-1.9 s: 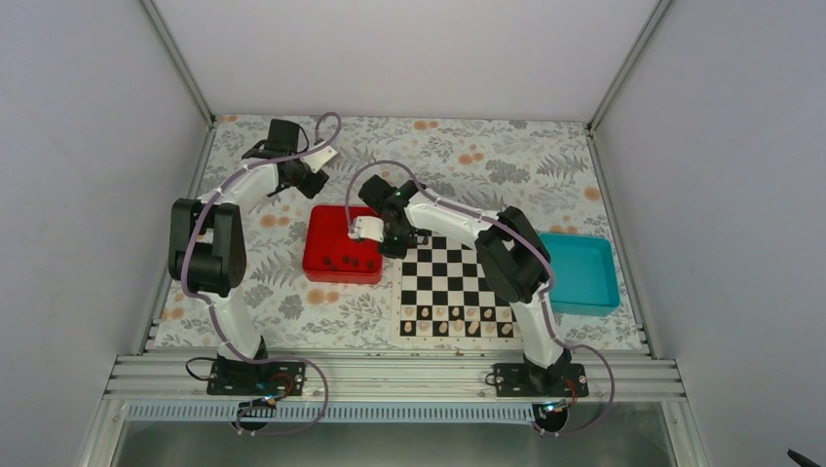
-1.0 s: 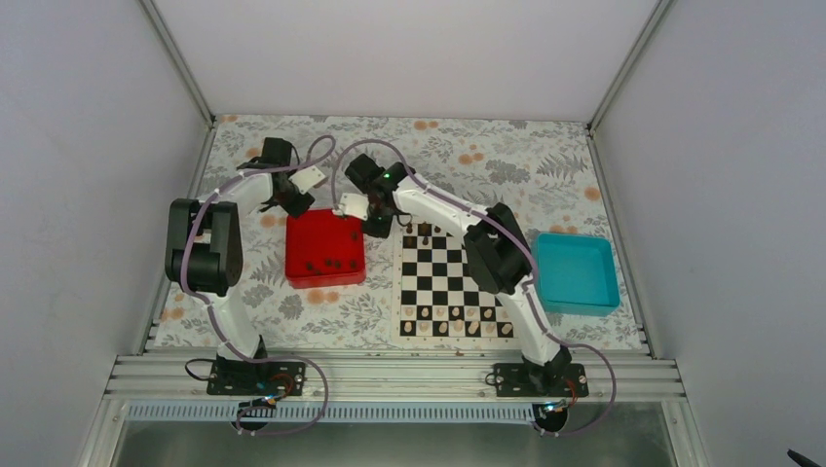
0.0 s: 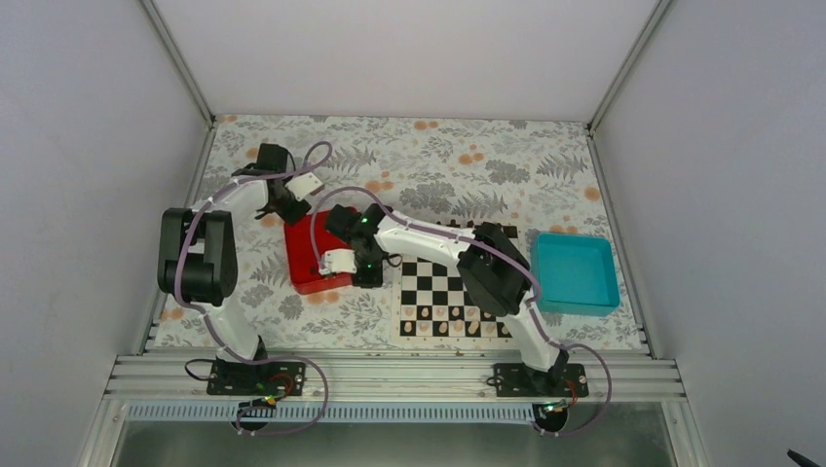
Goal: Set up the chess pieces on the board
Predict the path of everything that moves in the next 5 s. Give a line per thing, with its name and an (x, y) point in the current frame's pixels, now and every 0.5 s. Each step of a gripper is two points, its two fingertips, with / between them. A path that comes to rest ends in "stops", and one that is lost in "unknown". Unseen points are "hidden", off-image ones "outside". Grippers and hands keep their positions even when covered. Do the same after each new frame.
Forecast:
dark chess pawn: (315, 271) (329, 271) (335, 228) stops
dark chess pawn: hidden (341, 258) (353, 244) stops
robot's left gripper: (302, 211)/(302, 211) (298, 223)/(298, 223) (292, 239)/(292, 239) (288, 242)/(288, 242) (285, 223)/(285, 223) (291, 214)/(291, 214) (295, 216)/(295, 216) (296, 216)/(296, 216) stops
robot's right gripper: (365, 282)/(365, 281) (377, 261)/(377, 260) (377, 238)/(377, 238) (356, 215)/(359, 202) (337, 229)/(341, 206) (327, 238)/(331, 212) (326, 238)/(330, 212) (327, 234)/(331, 214) (329, 236)/(331, 222) stops

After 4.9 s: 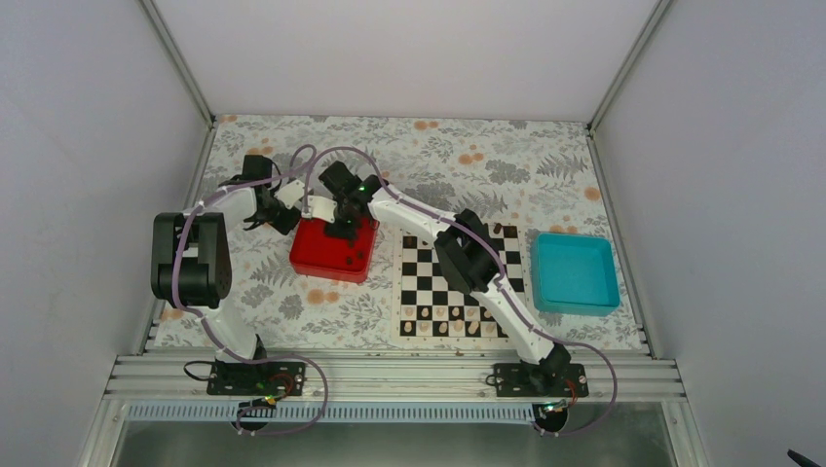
red square tray: (334, 243) (334, 243) (334, 243) (336, 243) (352, 246) stops
dark chess pawn: (332, 230) (332, 230) (332, 230) hidden hidden hidden hidden hidden hidden (440, 243) (440, 243)
dark chess pawn: (357, 233) (357, 233) (357, 233) (361, 235) (379, 231) stops
dark chess pawn: (352, 244) (352, 244) (352, 244) (355, 244) (374, 243) stops
robot's left gripper: (299, 221)/(299, 221) (299, 221)/(299, 221) (299, 221)/(299, 221) (303, 223)/(303, 223) (298, 212)/(319, 230) (279, 202)/(306, 222) (269, 192)/(299, 211) (275, 190)/(304, 209) (276, 196)/(305, 214) stops
robot's right gripper: (328, 236)/(331, 223) (328, 236)/(330, 224) (328, 233)/(329, 228) (332, 234)/(333, 231) (340, 205)/(341, 202) (399, 215)/(400, 212) (439, 233)/(440, 231) (443, 241)/(444, 239) stops

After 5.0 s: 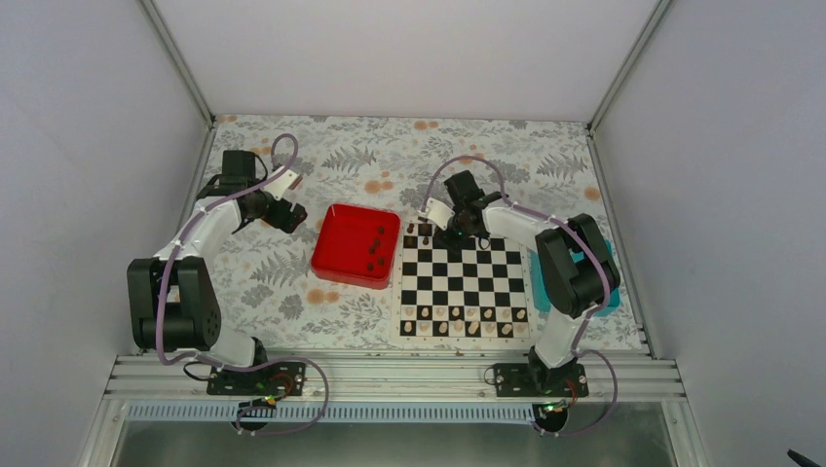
red square tray: (355, 246) (355, 246) (355, 246) (347, 244) (325, 240) (319, 239) (323, 241) (331, 238) (338, 229) (338, 220) (336, 217)
dark chess pawn: (382, 231) (382, 231) (382, 231) (372, 229) (345, 221) hidden hidden hidden hidden (363, 215) (363, 213)
dark chess pawn: (377, 243) (377, 243) (377, 243) (368, 241) (344, 234) hidden hidden hidden hidden (336, 199) (331, 196)
robot's left gripper: (277, 197)/(306, 216) (277, 196)/(306, 215) (272, 191)/(304, 208) (270, 190)/(302, 207) (264, 193)/(296, 209) (254, 167)/(285, 180) (269, 183)/(296, 196) (269, 192)/(295, 208) (267, 204)/(293, 221) (263, 205)/(289, 225) (279, 177)/(303, 196)
robot's right gripper: (438, 241)/(442, 235) (425, 214)/(429, 205) (407, 256)/(407, 255) (393, 248)/(393, 247) (368, 229)/(368, 228) (365, 244)/(365, 243) (356, 283)/(356, 282) (364, 273)/(364, 273) (377, 253)/(377, 252) (387, 223)/(387, 222) (380, 214)/(380, 213)

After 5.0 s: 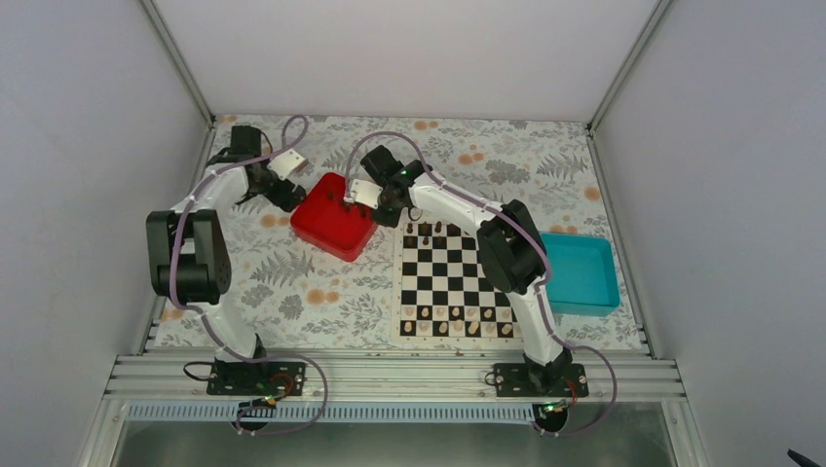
red square tray: (336, 217) (335, 217) (333, 226) (338, 237) stops
dark chess pawn: (330, 196) (324, 198) (315, 211) hidden hidden (315, 232) stops
robot's left gripper: (283, 179)/(306, 199) (283, 196)/(306, 214) (283, 221)/(304, 240) (295, 239)/(313, 260) (295, 229)/(315, 256) (270, 196)/(299, 223) (255, 188)/(287, 211) (254, 193)/(286, 215) (255, 192)/(287, 214) (258, 190)/(290, 210) (258, 184)/(292, 202)
robot's right gripper: (380, 214)/(380, 213) (377, 212)/(377, 211) (379, 215)/(379, 214) (381, 216)/(382, 213) (361, 215)/(364, 203) (355, 232)/(360, 212) (353, 233)/(357, 216) (354, 229)/(356, 223) (360, 229)/(361, 226) (411, 222)/(412, 219) (455, 240)/(457, 237)

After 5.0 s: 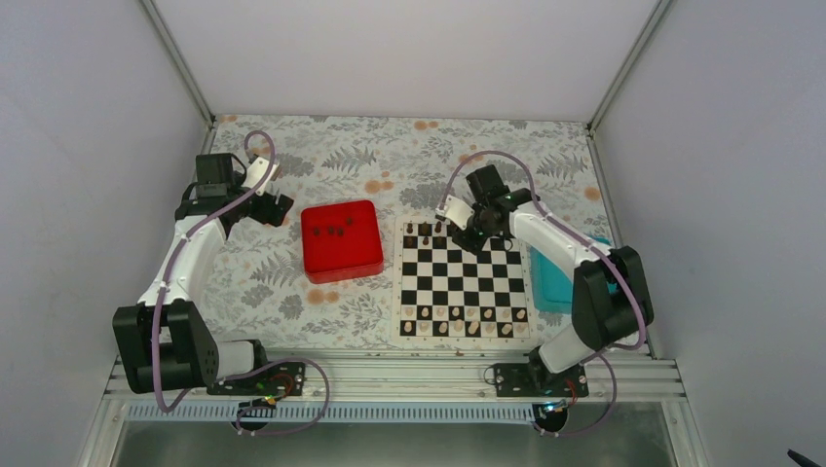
robot's left gripper: (258, 185)/(292, 202) (258, 185)/(292, 201) (259, 183)/(292, 200) (259, 185)/(293, 202) (259, 186)/(292, 204) (274, 174)/(303, 199) (316, 201)/(329, 229) (317, 225)/(322, 244) (316, 221)/(320, 239) (315, 226)/(317, 236) (318, 230)/(319, 233)
robot's right gripper: (455, 240)/(457, 238) (451, 245)/(453, 243) (450, 241)/(451, 239) (451, 242)/(453, 240) (450, 238)/(460, 222) (526, 197)/(565, 182) (537, 199)/(577, 189) (529, 204)/(568, 192) (525, 210)/(562, 198) stops

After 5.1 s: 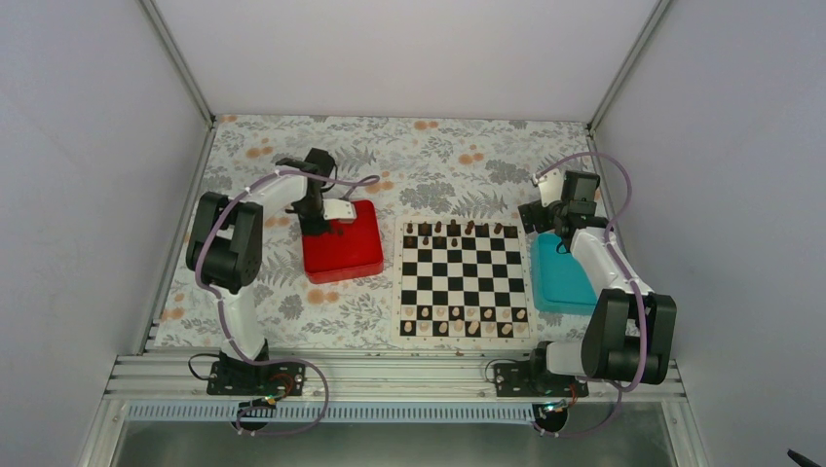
robot's left gripper: (319, 230)/(320, 233) (366, 203)/(367, 207) (468, 236)/(468, 239) (472, 245)/(472, 248) (471, 249)/(470, 251) (467, 240)/(467, 243) (468, 241)/(468, 244) (469, 239)/(467, 247) (474, 232)/(472, 242) (431, 179)/(430, 213) (297, 141)/(323, 177)
robot's right gripper: (523, 211)/(560, 198) (522, 211)/(559, 199) (525, 209)/(562, 198) (530, 207)/(568, 196) (530, 207)/(569, 196) (530, 207)/(568, 196) (530, 208)/(568, 197) (528, 208)/(566, 197) (528, 209)/(566, 198) (491, 184)/(523, 160) (380, 198)/(391, 170)

